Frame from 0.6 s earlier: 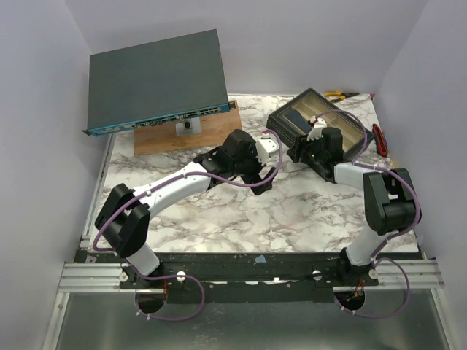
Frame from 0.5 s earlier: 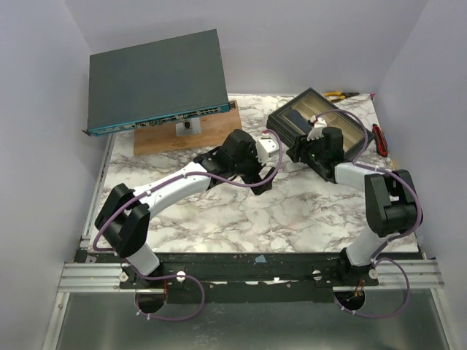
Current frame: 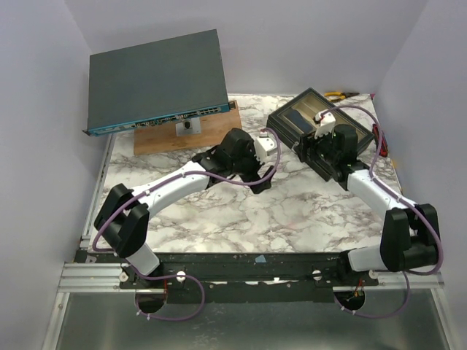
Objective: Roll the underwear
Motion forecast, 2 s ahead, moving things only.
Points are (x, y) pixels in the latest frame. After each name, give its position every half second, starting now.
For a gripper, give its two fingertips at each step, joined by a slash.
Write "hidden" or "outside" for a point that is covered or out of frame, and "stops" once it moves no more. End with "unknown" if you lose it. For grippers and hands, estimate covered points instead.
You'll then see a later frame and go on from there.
robot's left gripper: (256, 166)/(270, 185) (245, 153)/(261, 172) (244, 154)/(259, 174) (225, 143)/(242, 163) (171, 131)/(196, 148)
robot's right gripper: (295, 147)/(310, 141) (281, 152)/(292, 146) (278, 154)/(289, 150) (291, 143)/(308, 133) (313, 141)/(338, 135)

